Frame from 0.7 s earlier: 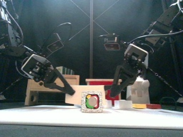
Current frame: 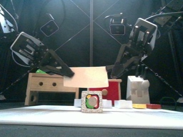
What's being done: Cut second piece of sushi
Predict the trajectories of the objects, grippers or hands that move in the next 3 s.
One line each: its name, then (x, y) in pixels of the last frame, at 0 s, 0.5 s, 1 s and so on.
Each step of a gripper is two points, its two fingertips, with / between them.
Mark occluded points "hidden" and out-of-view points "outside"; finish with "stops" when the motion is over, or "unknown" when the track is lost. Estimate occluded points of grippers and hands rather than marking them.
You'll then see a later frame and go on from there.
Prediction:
wooden toy cleaver: (89, 77) (89, 84) (88, 90) (88, 97) (85, 98) stops
left gripper: (73, 76)/(72, 75) (72, 83)/(71, 82) (71, 90)/(71, 88) (71, 97)/(70, 95) (69, 99)/(69, 97) (69, 100)/(69, 98) (72, 99)/(71, 97)
right gripper: (113, 77)/(114, 76) (114, 84)/(114, 83) (115, 91)/(115, 90) (116, 98)/(116, 96) (112, 99)/(113, 97) (109, 100)/(110, 98) (108, 100)/(109, 98)

